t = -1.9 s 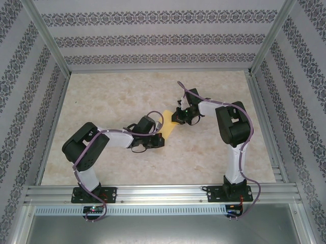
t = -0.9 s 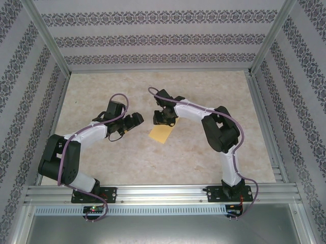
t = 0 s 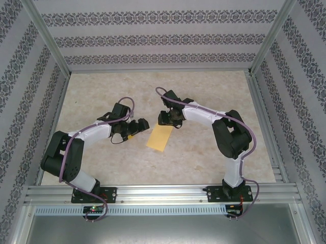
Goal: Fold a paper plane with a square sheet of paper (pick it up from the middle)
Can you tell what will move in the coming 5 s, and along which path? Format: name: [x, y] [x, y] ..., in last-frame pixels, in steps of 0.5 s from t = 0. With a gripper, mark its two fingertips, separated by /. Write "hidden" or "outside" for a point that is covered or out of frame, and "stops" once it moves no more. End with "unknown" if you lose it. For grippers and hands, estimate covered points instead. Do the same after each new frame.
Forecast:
robot's left gripper: [135, 136]/[147, 129] [143, 140]/[154, 134] [146, 145]/[157, 140] [147, 145]/[159, 139] [150, 144]/[161, 140] [153, 142]/[159, 140] [153, 142]/[159, 140] [156, 140]/[162, 137] [159, 138]/[162, 136] stops
robot's right gripper: [161, 123]/[167, 124] [163, 122]/[169, 124] [163, 121]/[168, 123] [163, 121]/[168, 123] [163, 122]/[168, 123] [162, 122]/[167, 123] [163, 129]/[166, 130] [163, 133]/[165, 133] [165, 130]/[168, 131] [162, 132]/[165, 134] [162, 135]/[164, 136]

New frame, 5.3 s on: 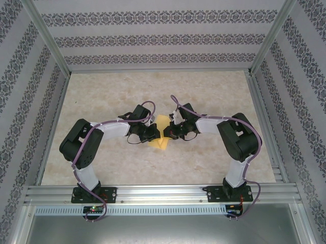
robot's left gripper: [159, 139]/[160, 138] [161, 138]/[162, 138] [164, 139]/[165, 139] [165, 140]/[166, 139] [165, 141]/[166, 140] [165, 141]/[166, 141] [165, 142]/[166, 141] [165, 140]/[166, 140] [165, 141]/[166, 140] stops
robot's right gripper: [162, 137]/[163, 137] [166, 135]/[166, 135] stops

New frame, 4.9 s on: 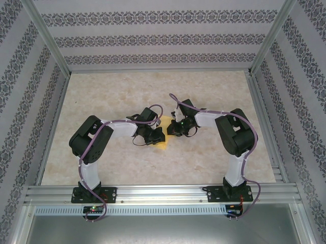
robot's right gripper: [167, 135]/[168, 135] [167, 130]/[169, 130] [167, 136]/[167, 136] [168, 136]/[168, 136] [168, 136]/[168, 136] [166, 133]/[167, 133] [164, 144]/[164, 144] [164, 146]/[164, 146] [165, 148]/[165, 148] stops

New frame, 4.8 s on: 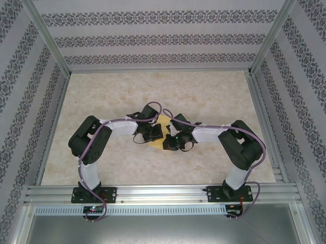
robot's left gripper: [161, 139]/[161, 139] [161, 139]/[161, 139] [161, 139]/[161, 139] [161, 139]/[161, 139] [161, 138]/[161, 138] [160, 137]/[160, 137] [157, 133]/[157, 133] [149, 123]/[149, 123] [160, 126]/[160, 126] [158, 132]/[158, 132] [158, 132]/[158, 132]
robot's right gripper: [164, 149]/[164, 149] [162, 147]/[163, 147] [164, 146]/[164, 146] [163, 147]/[164, 147] [164, 147]/[165, 147] [164, 147]/[165, 147] [164, 148]/[165, 148] [164, 148]/[165, 148] [164, 147]/[165, 148] [165, 148]/[165, 148] [159, 140]/[160, 140]

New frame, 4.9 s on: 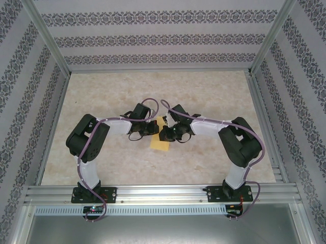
robot's right gripper: [159, 140]/[160, 141] [159, 142]/[160, 142] [160, 142]/[160, 142] [160, 143]/[160, 143] [165, 149]/[165, 149] [168, 144]/[170, 144] [166, 128]/[171, 129] [164, 131]/[169, 132] [168, 131]/[168, 131] [168, 131]/[171, 132] [166, 132]/[168, 133]

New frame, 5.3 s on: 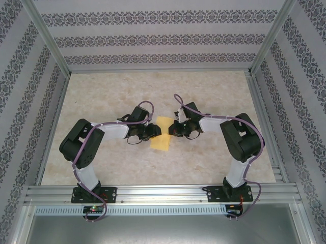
yellow paper sheet: [162, 133] [162, 133] [163, 132] [156, 126] [145, 117] [142, 114] [149, 120] [156, 125] [157, 124] [161, 121] [161, 121]
robot's left gripper: [155, 137]/[160, 134] [158, 137]/[163, 134] [163, 135]/[164, 134] [162, 125]/[162, 125] [144, 111]/[145, 111] [149, 121]/[149, 121] [157, 127]/[160, 129] [159, 128]/[166, 131] [155, 119]/[170, 120] [136, 122]/[148, 118] [141, 121]/[149, 118]
robot's right gripper: [168, 134]/[168, 134] [169, 133]/[169, 133] [170, 127]/[176, 129] [186, 109]/[198, 113] [193, 112]/[208, 118] [200, 110]/[215, 117] [202, 111]/[217, 118] [203, 113]/[218, 120] [186, 114]/[200, 120] [156, 127]/[166, 133] [157, 132]/[160, 134]

